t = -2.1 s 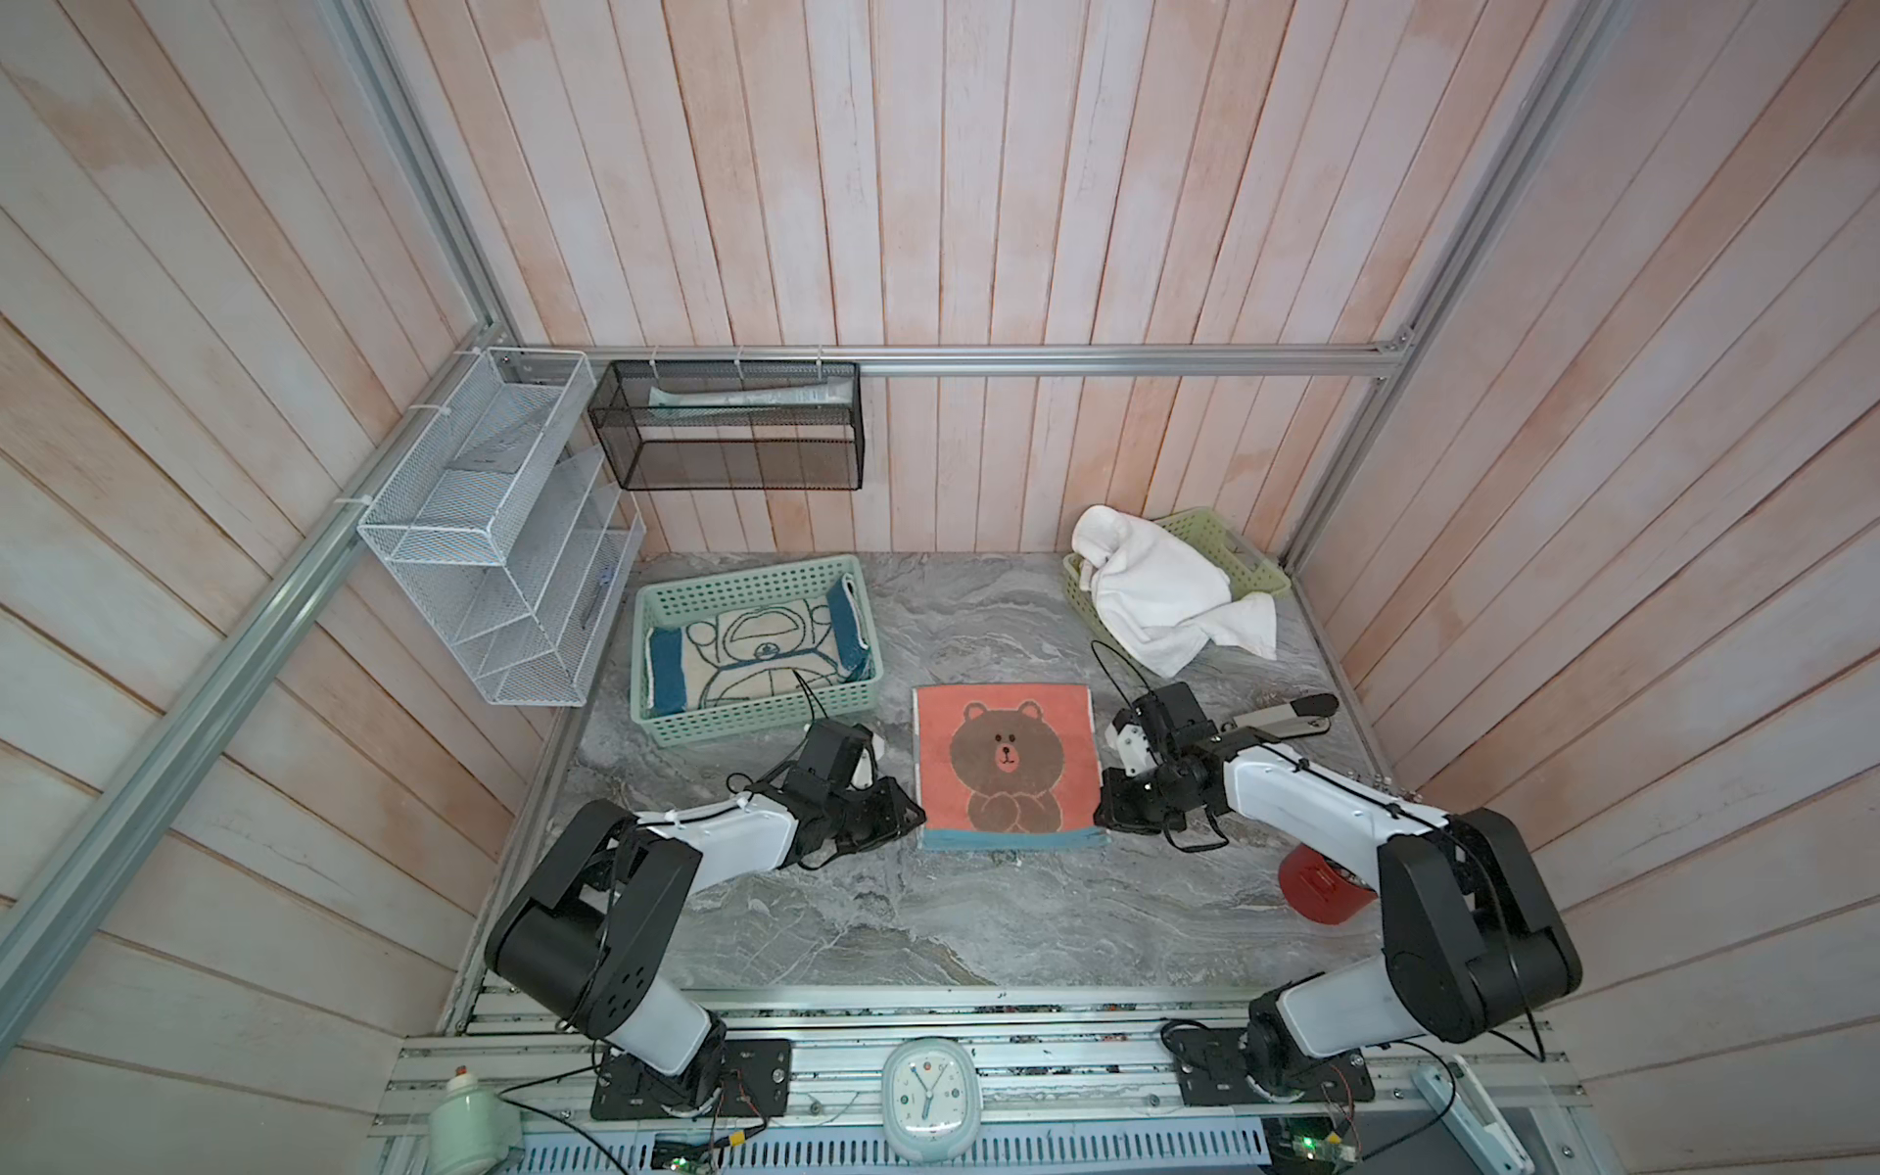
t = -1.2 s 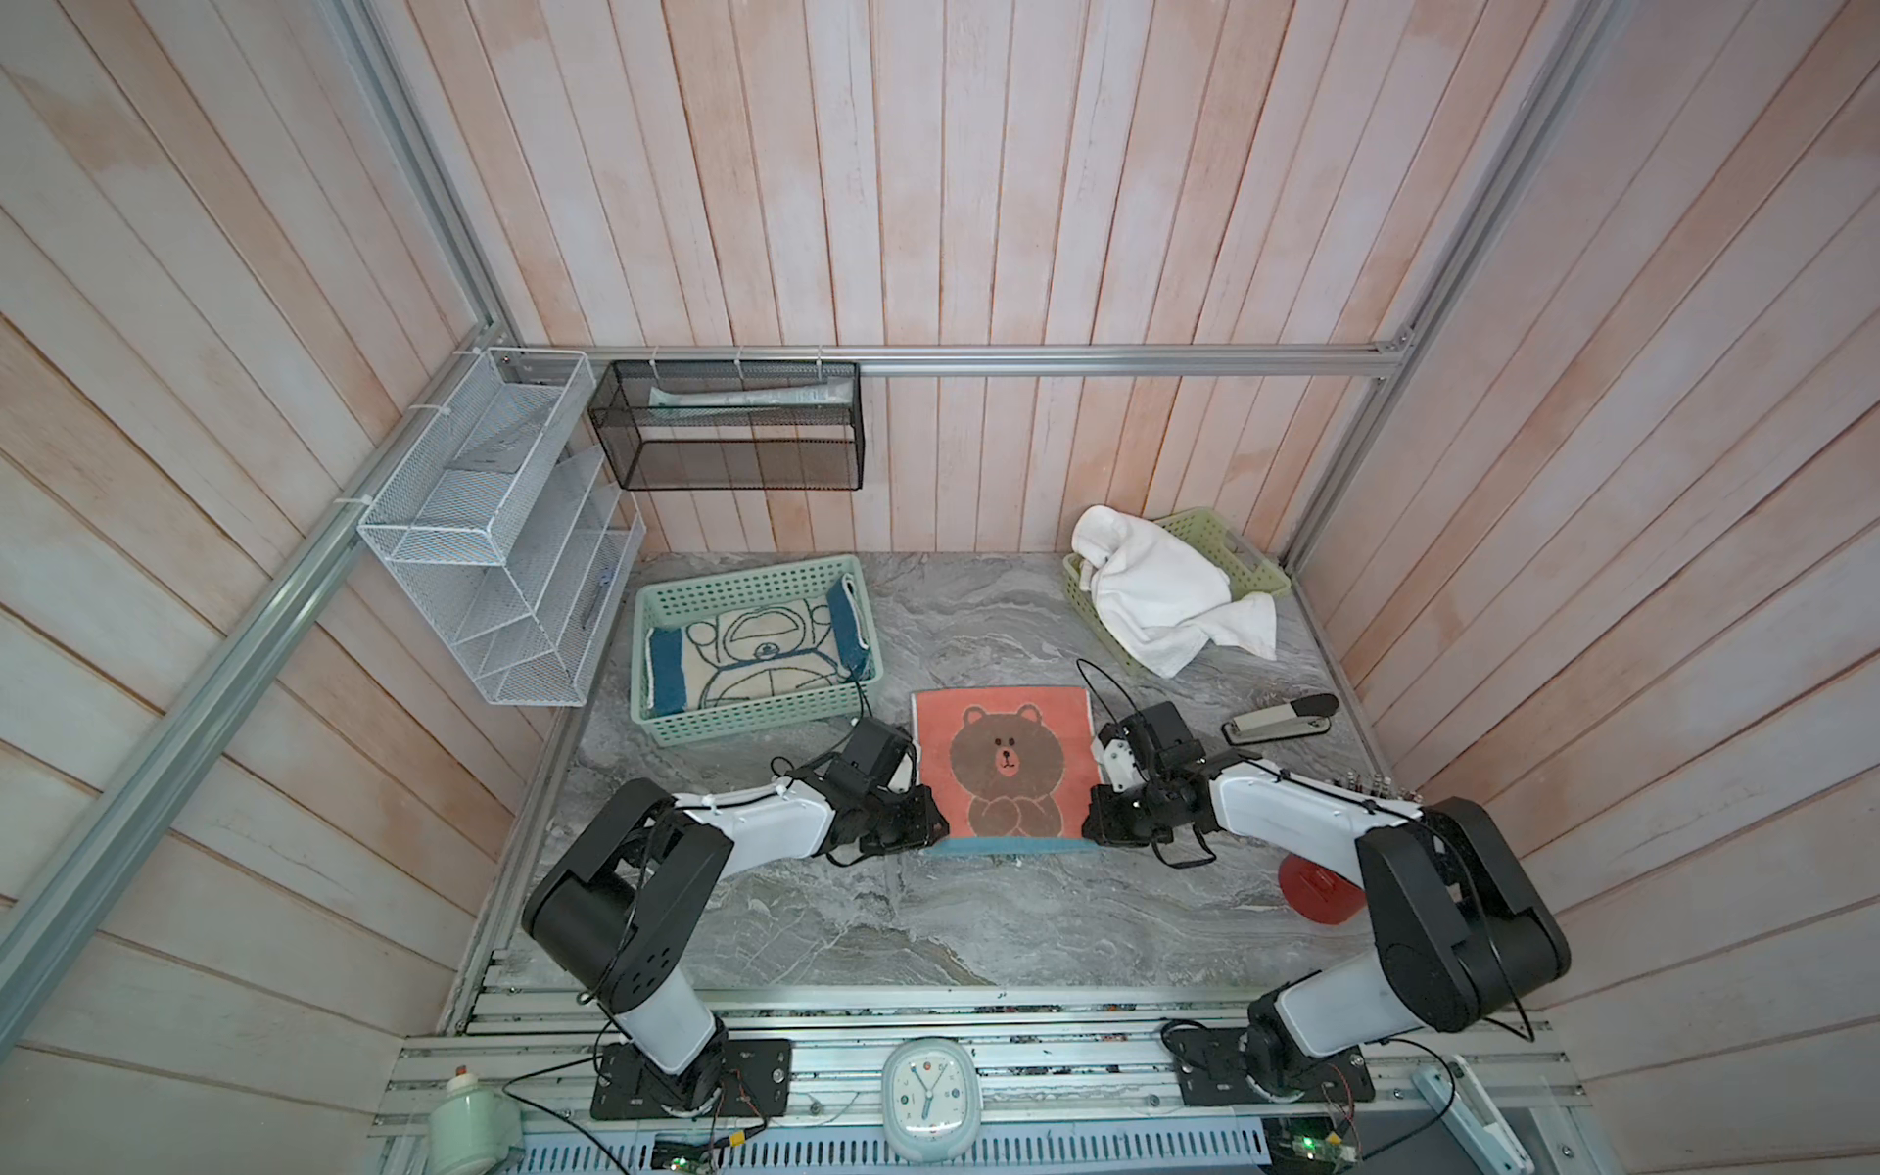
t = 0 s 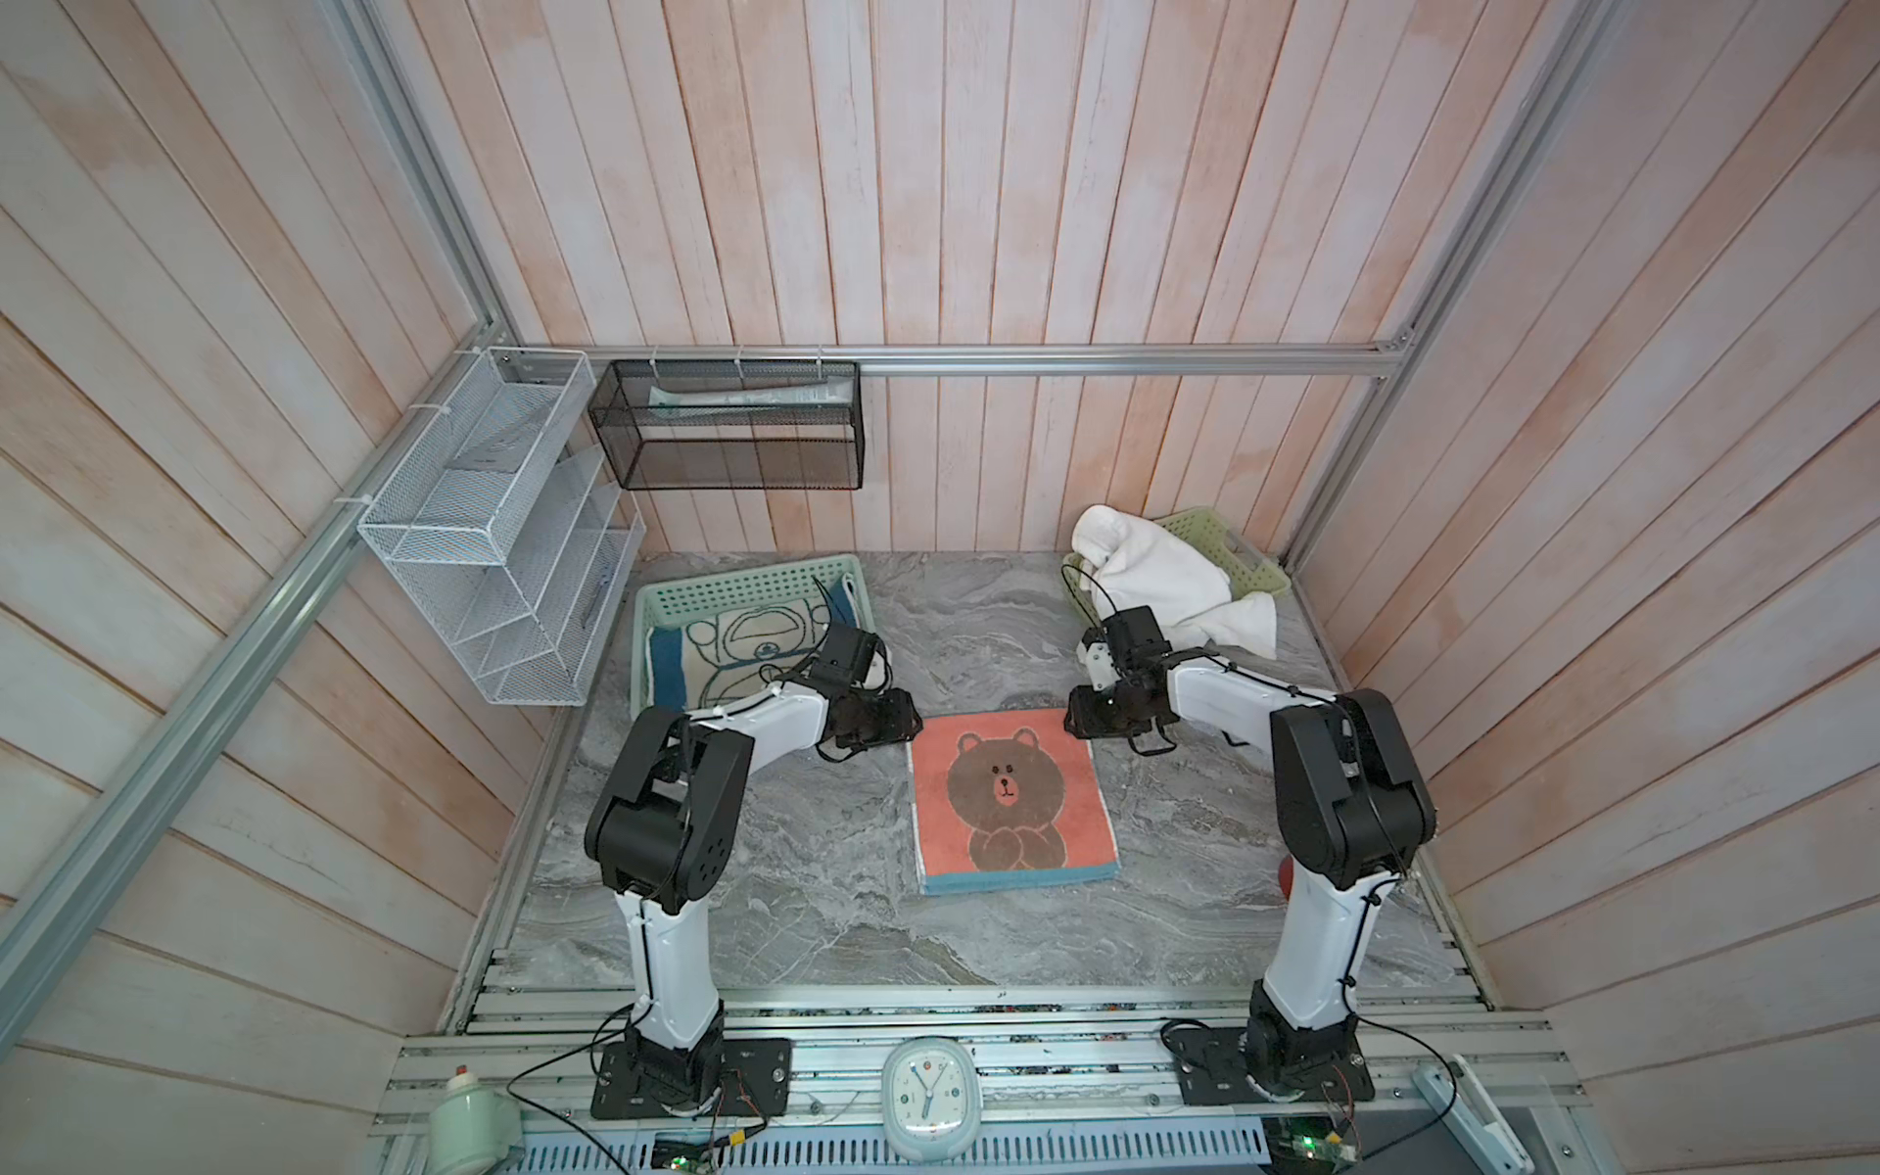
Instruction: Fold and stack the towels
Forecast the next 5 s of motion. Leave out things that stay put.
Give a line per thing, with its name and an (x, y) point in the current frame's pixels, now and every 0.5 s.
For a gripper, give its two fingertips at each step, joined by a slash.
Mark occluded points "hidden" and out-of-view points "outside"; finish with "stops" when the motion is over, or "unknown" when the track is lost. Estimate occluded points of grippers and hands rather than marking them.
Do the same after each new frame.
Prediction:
orange bear towel: (1010, 799) (1010, 799) (999, 749) (999, 764) (1001, 766) (999, 767) (996, 768) (993, 769) (1000, 769) (1011, 749) (965, 658)
robot's left gripper: (893, 732)/(921, 727) (913, 728)/(919, 727) (924, 677)/(924, 677) (915, 730)/(915, 730) (882, 791)/(907, 793) (899, 795)/(923, 791) (924, 770)/(924, 770) (894, 785)/(915, 782) (893, 796)/(922, 783) (939, 774)/(941, 773) (927, 613)/(927, 613)
robot's right gripper: (1066, 726)/(1092, 725) (1068, 716)/(1071, 716) (1076, 672)/(1076, 672) (1090, 729)/(1090, 729) (1097, 787)/(1126, 786) (1085, 782)/(1113, 782) (1088, 771)/(1088, 771) (1082, 804)/(1103, 805) (1083, 788)/(1107, 789) (1093, 775)/(1118, 774) (1104, 754)/(1129, 753)

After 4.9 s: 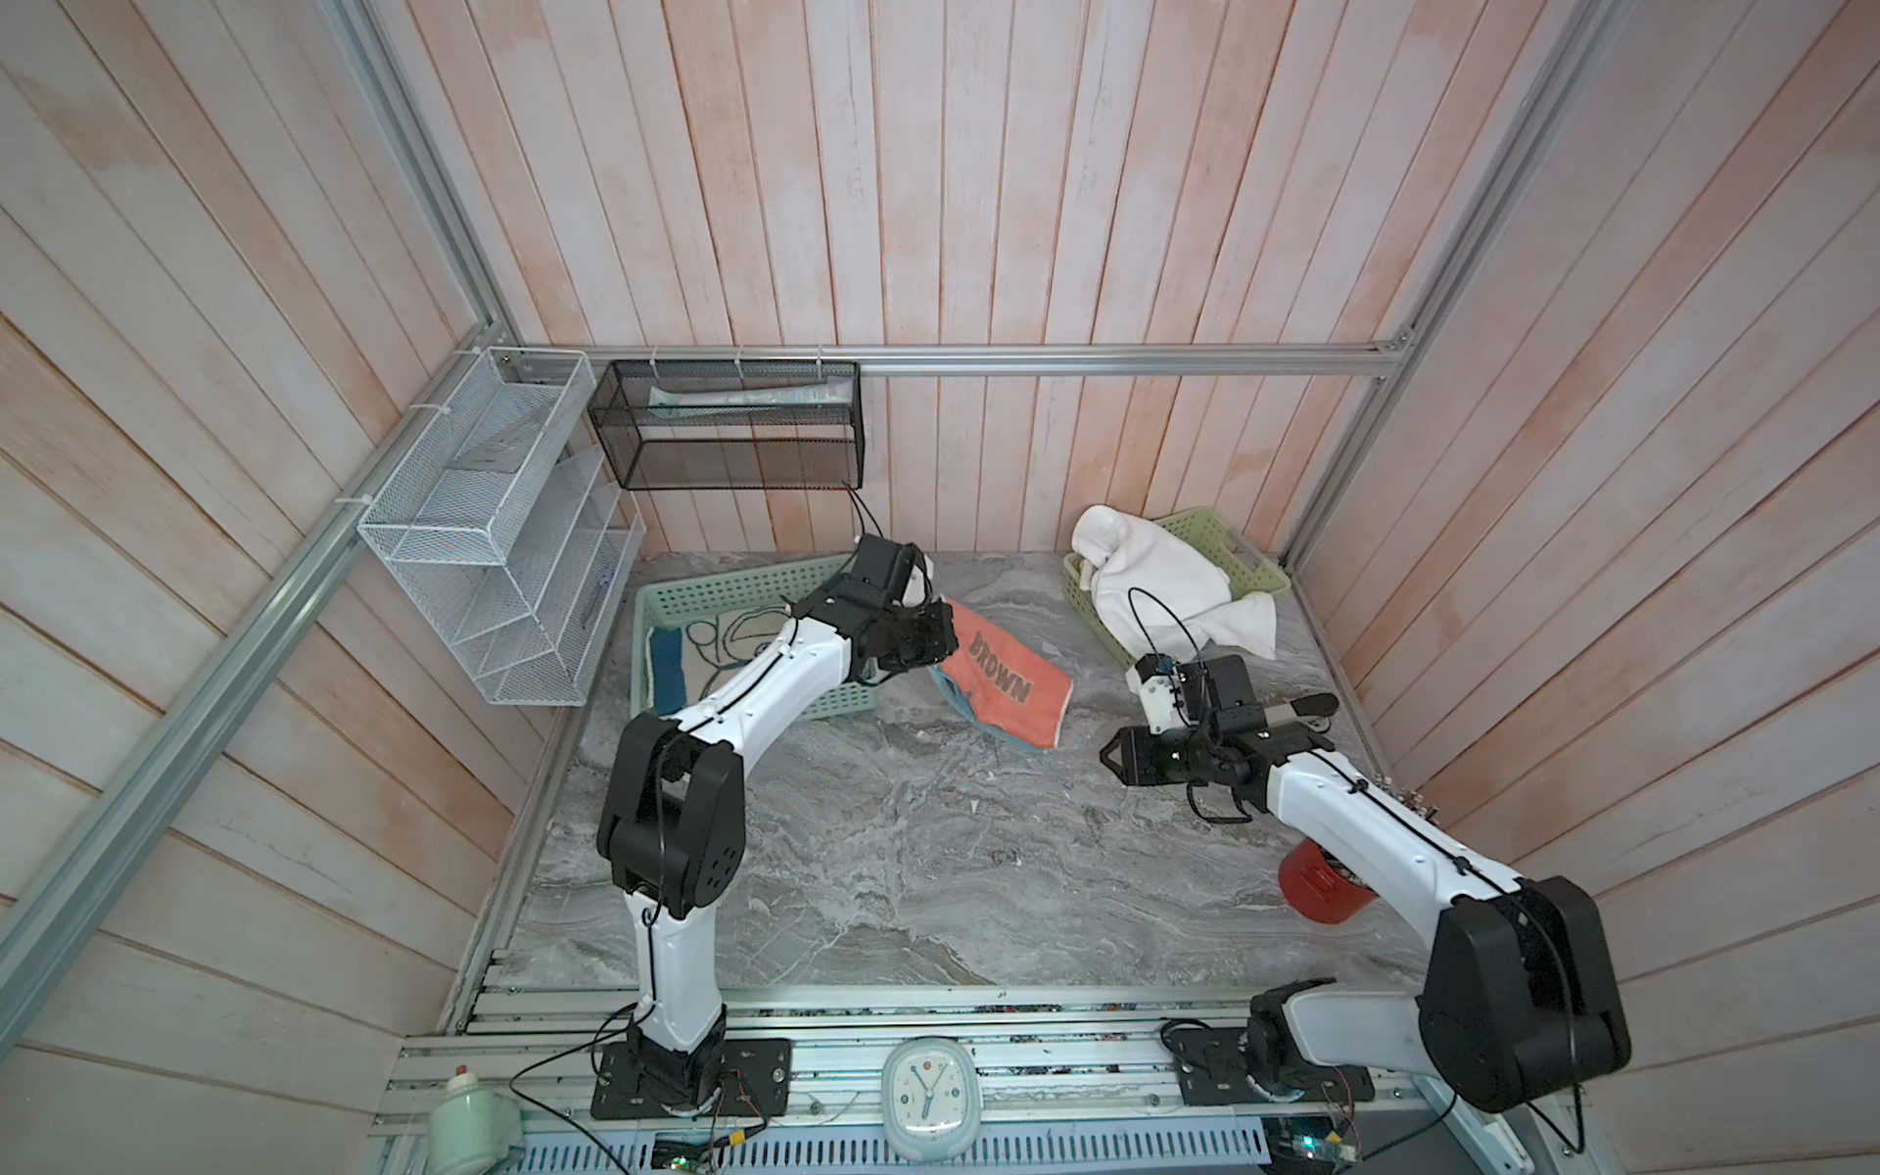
orange bear towel: (999, 679) (828, 576) (799, 590) (746, 632) stops
white towel: (1166, 593) (1166, 593) (1166, 593) (1166, 593) (1166, 593) (1166, 593) (1171, 586) (1087, 643) (988, 773) (968, 827) (963, 837)
robot's left gripper: (953, 644)/(953, 644) (776, 546)/(776, 546) (722, 582)/(722, 582) (674, 606)/(714, 592) (843, 577)/(876, 576) (927, 624)/(956, 623) (920, 655)/(948, 653) (904, 643)/(934, 641) (875, 707)/(908, 703) (825, 785)/(867, 771) (792, 861)/(828, 827)
robot's right gripper: (1103, 756)/(1128, 755) (1095, 750)/(1119, 749) (1093, 741)/(1118, 740) (1123, 644)/(1154, 645) (1142, 581)/(1177, 584) (1094, 561)/(1128, 565) (1112, 555)/(1113, 556) (1101, 488)/(1101, 488) (1023, 654)/(1049, 647) (1033, 747)/(1064, 741) (996, 868)/(1025, 837)

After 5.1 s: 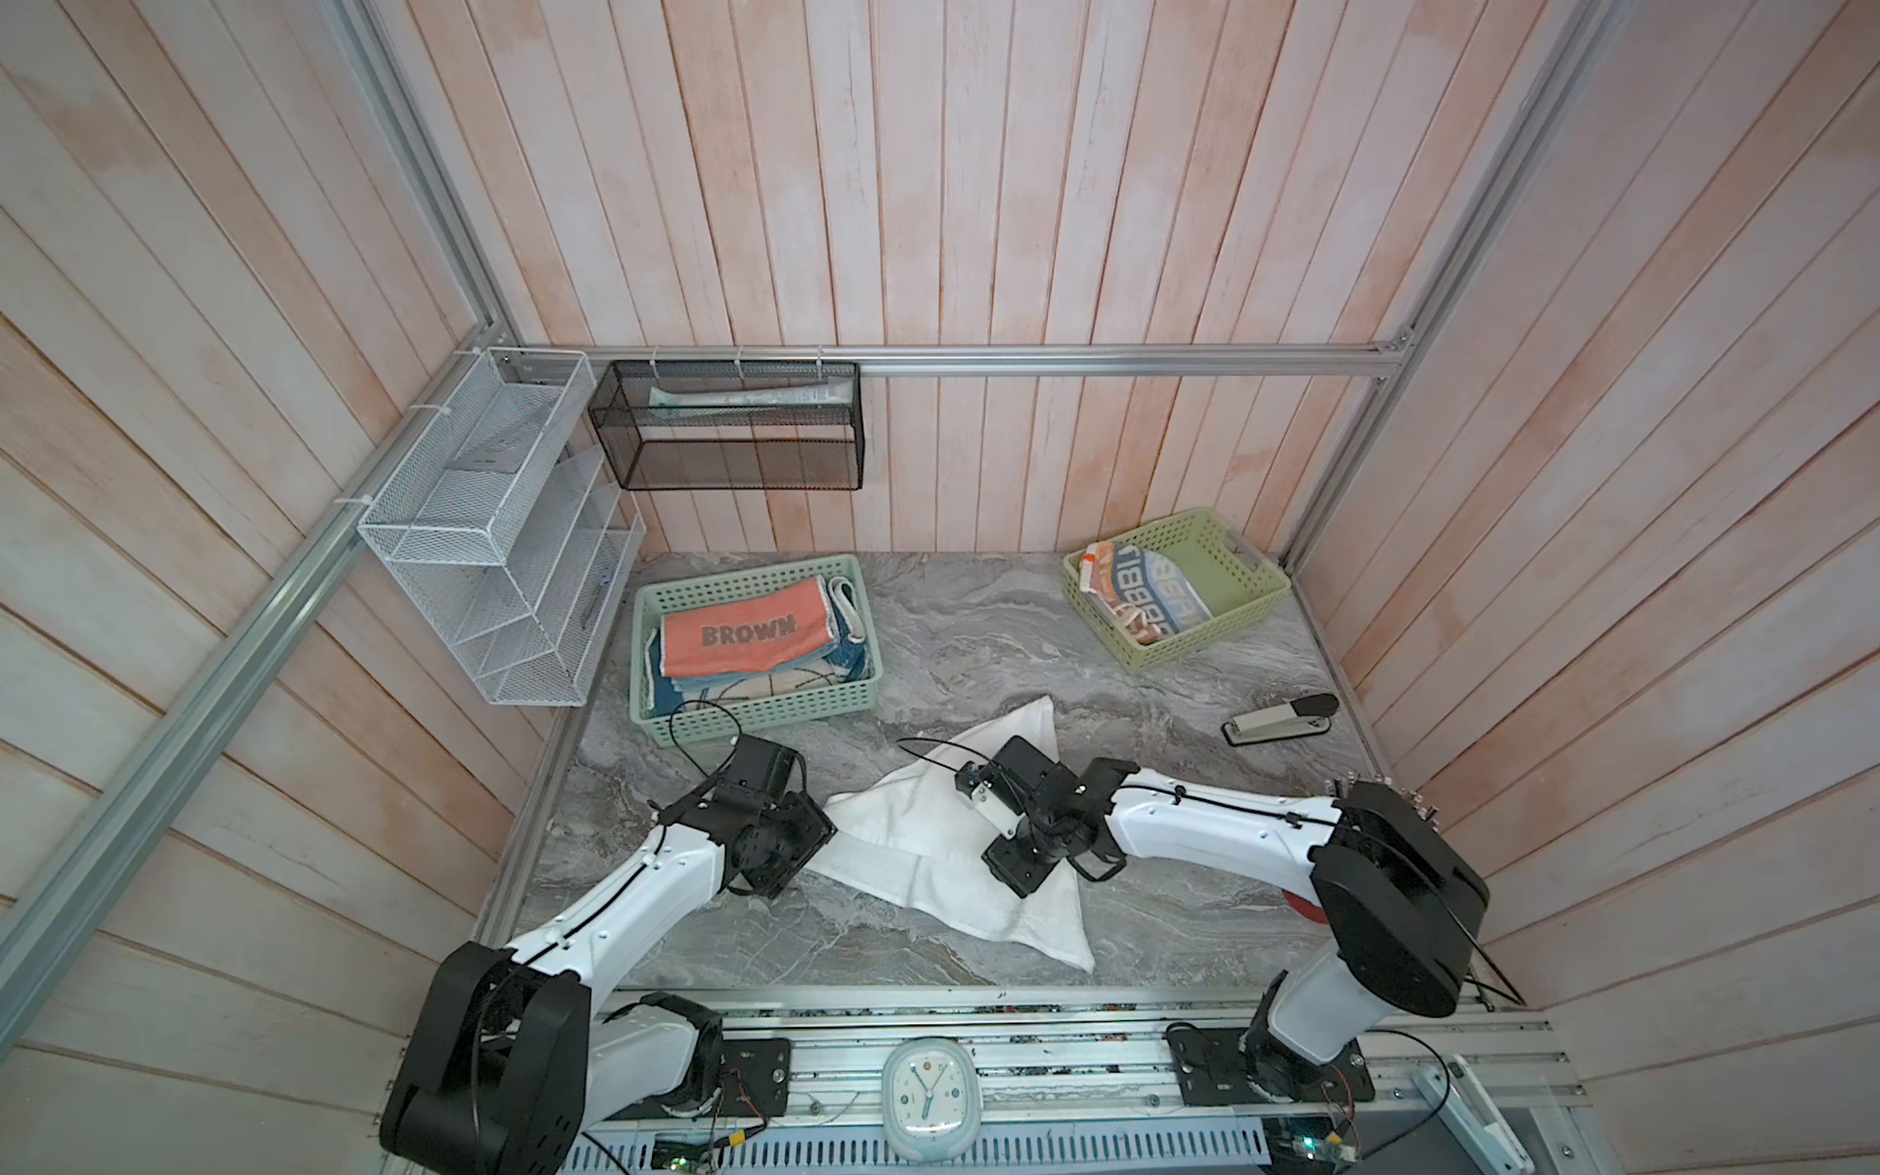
white towel: (963, 837) (963, 837) (962, 838) (970, 794) (993, 679) (1016, 564) (1052, 591) (1045, 584) (1053, 586) (1069, 593) (1014, 676)
robot's left gripper: (794, 866)/(829, 830) (791, 872)/(812, 829) (799, 862)/(809, 815) (835, 845)/(838, 830) (830, 564)/(830, 564) (829, 393)/(829, 393) (873, 383)/(873, 383) (901, 400)/(901, 400) (885, 387)/(885, 387) (901, 353)/(901, 353) (908, 408)/(908, 408)
robot's right gripper: (996, 872)/(1024, 839) (1014, 841)/(1016, 838) (1015, 779)/(1016, 778) (1019, 762)/(1019, 762) (1111, 609)/(1112, 609) (1276, 446)/(1278, 445) (1267, 387)/(1268, 387) (1220, 390)/(1221, 390) (1356, 381)/(1357, 381) (1340, 343)/(1342, 342) (1188, 420)/(1189, 419)

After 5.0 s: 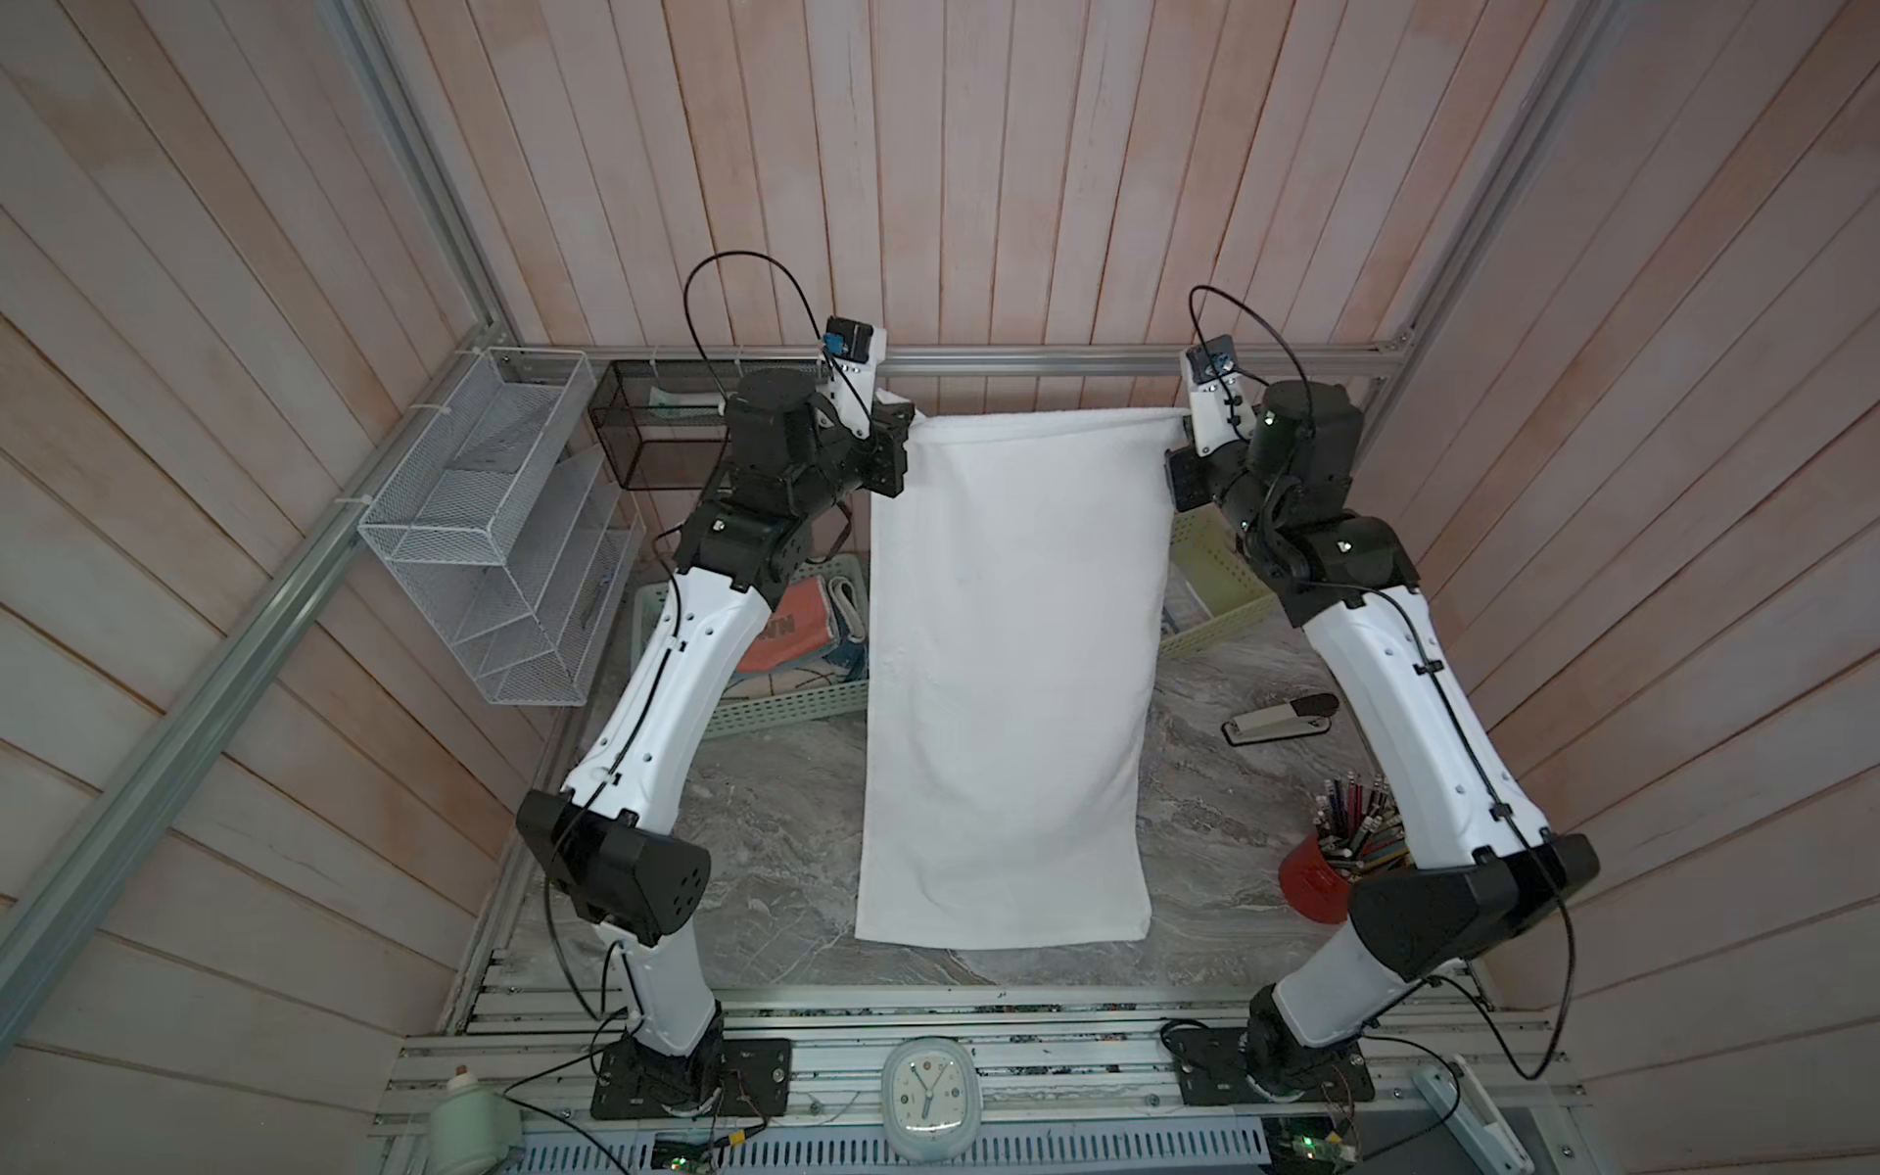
white towel: (1014, 676) (1002, 702) (999, 755) (998, 785) (997, 794) (1001, 759) (1001, 794) (997, 786) (993, 755) (996, 760) (998, 775)
robot's left gripper: (908, 408)/(908, 408) (915, 517)/(915, 517) (921, 658)/(921, 658) (919, 815)/(919, 815) (913, 776)/(913, 776) (914, 564)/(914, 564) (915, 723)/(915, 723) (903, 799)/(903, 799) (898, 706)/(898, 706) (899, 761)/(899, 761) (896, 811)/(896, 811)
robot's right gripper: (1188, 420)/(1189, 419) (1126, 512)/(1126, 512) (1116, 659)/(1117, 658) (1109, 803)/(1110, 803) (1107, 766)/(1107, 766) (1136, 554)/(1137, 554) (1134, 721)/(1135, 721) (1110, 795)/(1110, 795) (1102, 706)/(1102, 706) (1120, 771)/(1121, 771) (1113, 812)/(1114, 812)

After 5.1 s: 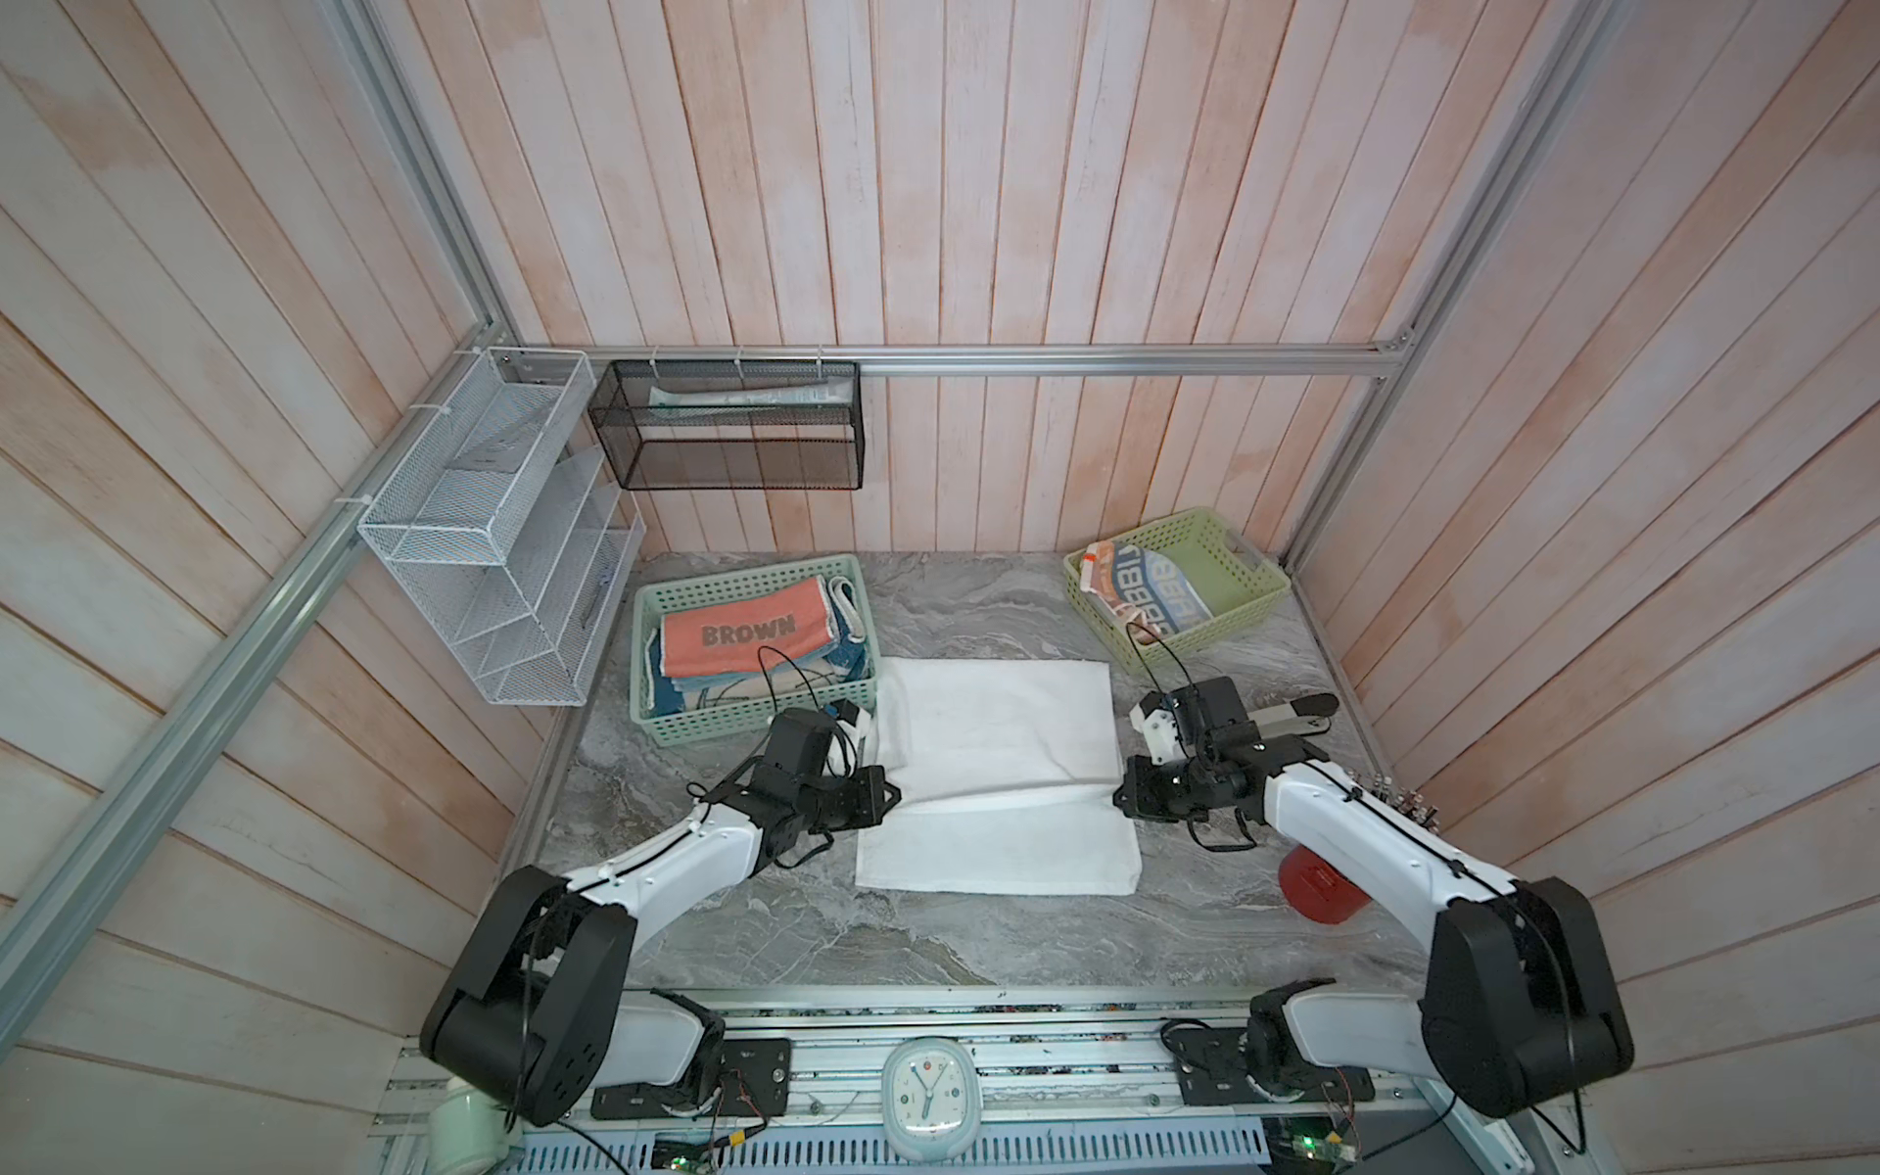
white towel: (999, 778) (1000, 794) (1002, 794) (1003, 797) (1003, 808) (1004, 809) (1008, 810) (1010, 811) (1009, 814) (1007, 836) (1010, 869)
robot's left gripper: (897, 796)/(897, 796) (891, 857)/(891, 857) (905, 861)/(905, 861) (896, 832)/(896, 832) (860, 858)/(882, 853) (872, 856)/(892, 852) (899, 859)/(927, 856) (847, 772)/(873, 765) (850, 722)/(865, 718) (900, 812)/(915, 811) (872, 775)/(899, 770)
robot's right gripper: (1118, 799)/(1119, 800) (1118, 869)/(1118, 870) (1111, 868)/(1111, 868) (1130, 852)/(1131, 852) (1118, 871)/(1146, 876) (1098, 883)/(1118, 886) (1131, 735)/(1156, 743) (1122, 708)/(1147, 714) (1128, 719)/(1137, 721) (1135, 759)/(1139, 761) (1122, 742)/(1146, 747)

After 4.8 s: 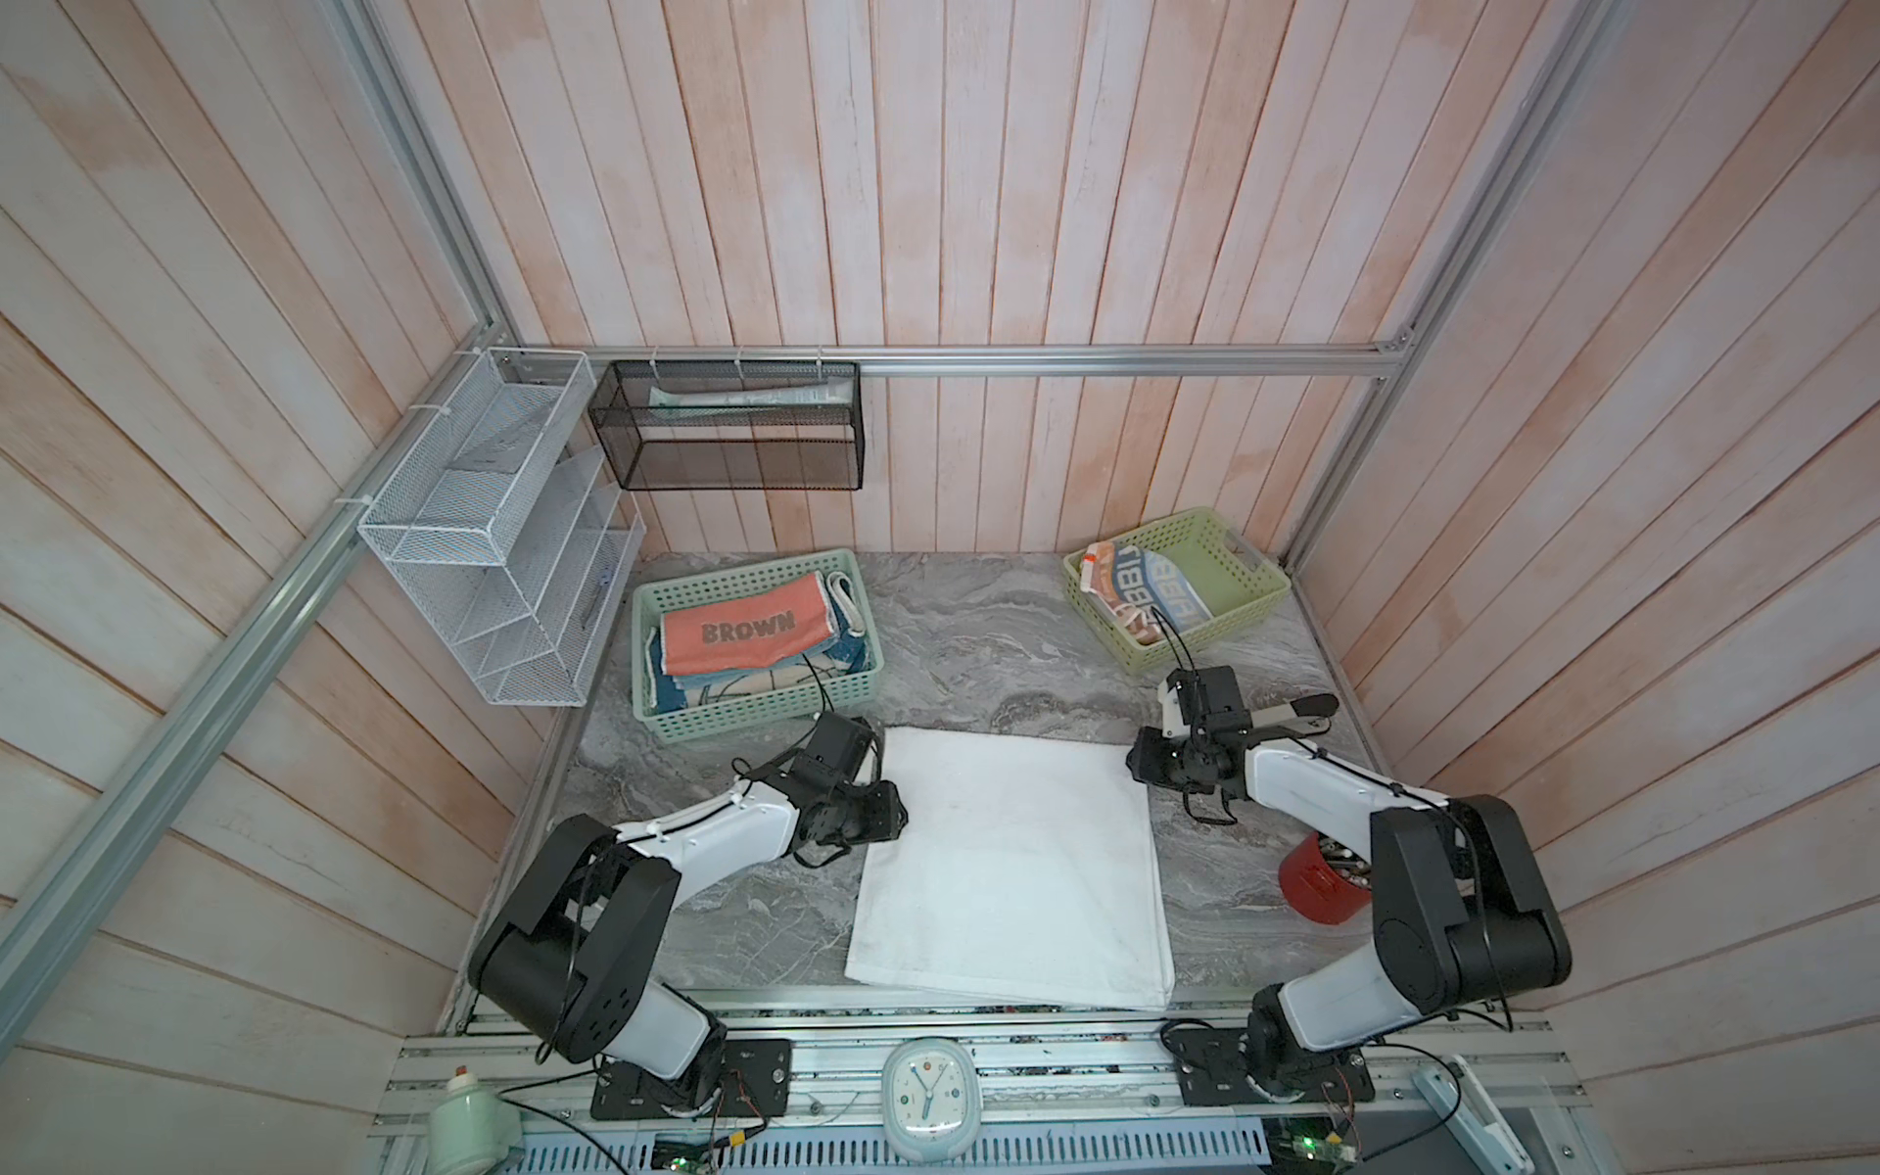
white towel: (1010, 869) (1010, 867) (1010, 837) (1010, 807) (1011, 781) (1013, 815) (1014, 820) (1014, 820) (1010, 811) (996, 780) (963, 761)
robot's left gripper: (878, 821)/(905, 818) (877, 754)/(905, 747) (902, 732)/(902, 732) (898, 695)/(898, 695) (888, 678)/(888, 678) (884, 769)/(897, 770) (841, 819)/(866, 815) (868, 818)/(895, 811) (894, 769)/(894, 769) (875, 679)/(875, 679) (877, 691)/(877, 691)
robot's right gripper: (1129, 760)/(1151, 765) (1119, 747)/(1145, 753) (1122, 747)/(1123, 747) (1127, 693)/(1127, 693) (1114, 652)/(1115, 652) (1120, 732)/(1130, 731) (1145, 783)/(1173, 791) (1120, 778)/(1150, 785) (1126, 762)/(1127, 762) (1125, 682)/(1126, 682) (1111, 691)/(1122, 692)

